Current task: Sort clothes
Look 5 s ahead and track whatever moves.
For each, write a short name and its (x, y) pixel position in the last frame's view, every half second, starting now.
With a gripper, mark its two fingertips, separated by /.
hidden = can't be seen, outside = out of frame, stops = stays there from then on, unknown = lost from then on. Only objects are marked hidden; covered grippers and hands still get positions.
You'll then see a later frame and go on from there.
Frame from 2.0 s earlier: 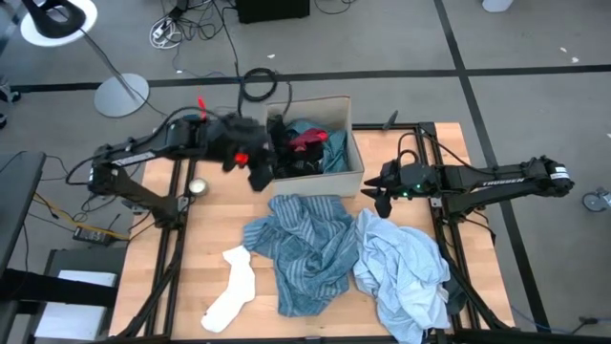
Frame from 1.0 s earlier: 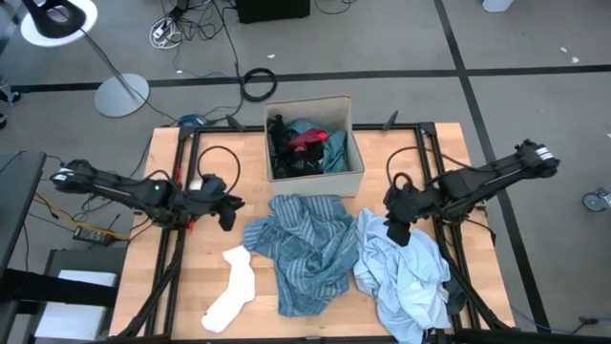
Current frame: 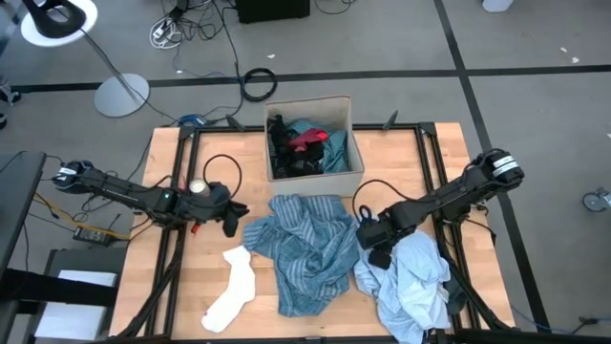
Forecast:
light blue shirt: (401, 272) (391, 255) (344, 181) (297, 118) (307, 105) (320, 131) (315, 149) (314, 151) (316, 150) (317, 149) (321, 150)
robot's right gripper: (379, 249)/(381, 244) (381, 210)/(381, 210) (338, 143)/(338, 142) (313, 33)/(313, 33) (322, 33)/(323, 33) (288, 90)/(288, 89) (311, 134)/(312, 134) (319, 154)/(326, 147) (324, 138)/(335, 126) (337, 116)/(349, 104) (334, 118)/(346, 105)

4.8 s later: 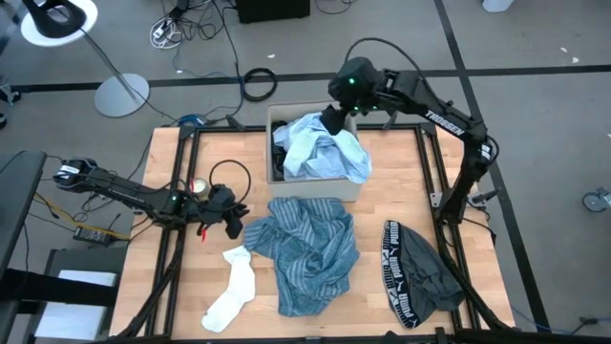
dark gray Puma boxer shorts: (417, 275) (417, 275) (417, 275) (417, 275) (417, 275) (414, 262) (395, 205) (368, 154) (337, 145) (330, 157) (328, 161)
robot's right gripper: (323, 113)/(334, 100) (360, 140)/(372, 127) (392, 187)/(404, 177) (397, 227)/(410, 219) (396, 243)/(406, 237) (406, 225)/(406, 225) (395, 183)/(395, 183) (358, 112)/(358, 112) (303, 94)/(304, 94) (295, 124)/(295, 123) (301, 163)/(304, 159)

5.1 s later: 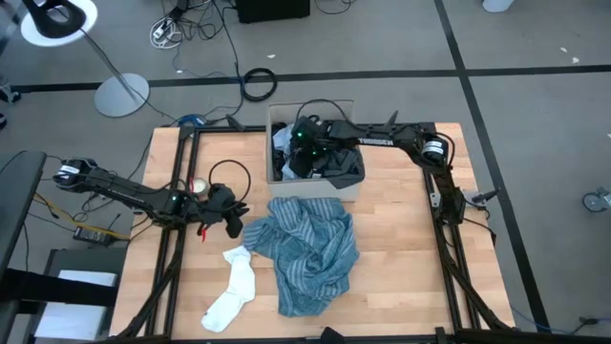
dark gray Puma boxer shorts: (327, 161) (326, 158) (325, 158) (323, 158) (315, 155) (312, 153) (313, 152) stops
robot's left gripper: (246, 205)/(249, 209) (246, 205)/(249, 209) (247, 205)/(249, 209) (247, 204)/(250, 208) (247, 205)/(250, 209) (247, 205)/(250, 209) (248, 205)/(251, 209) (248, 205)/(251, 210) (248, 205)/(251, 210) (249, 222)/(251, 225) (239, 237)/(241, 239)
robot's right gripper: (300, 165)/(304, 160) (301, 147)/(307, 139) (327, 153)/(334, 146) (324, 165)/(329, 158) (312, 180)/(316, 175) (302, 157)/(307, 152) (321, 159)/(327, 152) (329, 164)/(334, 156) (325, 143)/(330, 135) (352, 162)/(357, 154) (375, 187)/(381, 180)

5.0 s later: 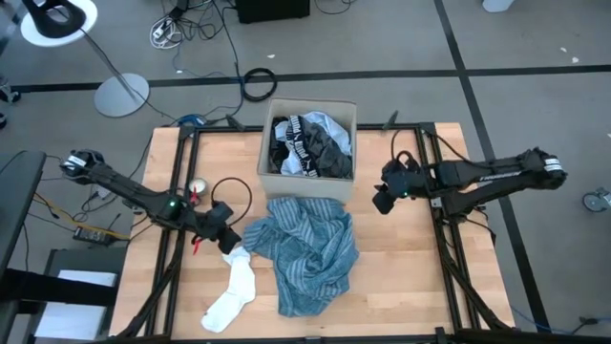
white sock: (233, 290) (233, 290) (232, 290) (229, 280) (235, 239) (261, 192) (286, 144) (298, 152) (301, 161) stops
robot's left gripper: (239, 237)/(241, 239) (237, 241)/(240, 244) (239, 250)/(241, 253) (225, 244)/(225, 244) (238, 205)/(238, 205) (264, 132)/(264, 132) (274, 97)/(274, 97) (303, 135)/(304, 136) (314, 159)/(316, 161) (310, 141)/(313, 145) (279, 156)/(282, 162)
robot's right gripper: (375, 187)/(381, 180) (372, 190)/(378, 183) (371, 189)/(377, 183) (371, 188)/(377, 182) (371, 186)/(378, 180) (371, 186)/(377, 180) (371, 186)/(377, 180) (371, 186)/(377, 180) (371, 186)/(377, 180) (371, 187)/(377, 181) (362, 201)/(366, 194)

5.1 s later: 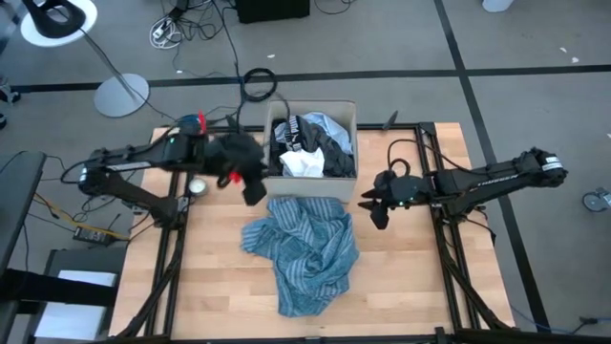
blue striped garment: (306, 248) (306, 248) (306, 248) (305, 242) (299, 209) (292, 177) (300, 152) (310, 129) (302, 165) stops
robot's left gripper: (270, 165)/(273, 171) (253, 200)/(255, 206) (250, 216)/(252, 221) (253, 225)/(255, 230) (251, 224)/(253, 228) stops
robot's right gripper: (359, 205)/(362, 197) (333, 229)/(334, 219) (303, 235)/(304, 222) (300, 243)/(301, 225) (299, 220)/(299, 219) (292, 143)/(293, 142) (330, 15)/(331, 14) (318, 60)/(318, 59) (306, 140)/(308, 137) (312, 158)/(319, 148) (310, 130)/(317, 119)

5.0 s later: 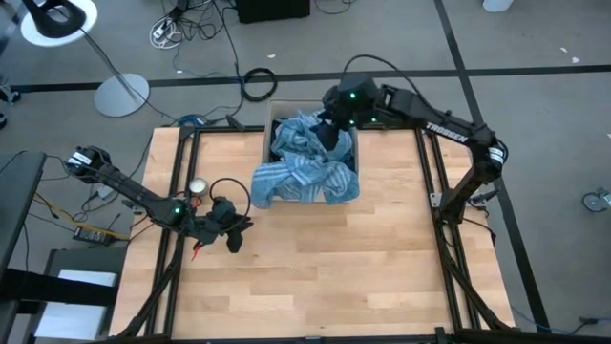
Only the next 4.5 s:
dark gray Puma boxer shorts: (321, 153) (321, 153) (321, 153) (330, 149) stops
blue striped garment: (305, 163) (303, 164) (302, 164) (307, 158) (316, 154) (316, 153) (317, 152) (319, 149) stops
gray storage bin: (309, 150) (309, 150) (309, 150) (321, 146) stops
robot's right gripper: (310, 130)/(317, 119) (303, 145)/(309, 133) (297, 161)/(305, 152) (305, 162)/(313, 153) (309, 145)/(317, 135) (280, 177)/(282, 162) (281, 166)/(282, 162) (315, 124)/(315, 124) (325, 137)/(326, 137) (314, 153)/(320, 147)

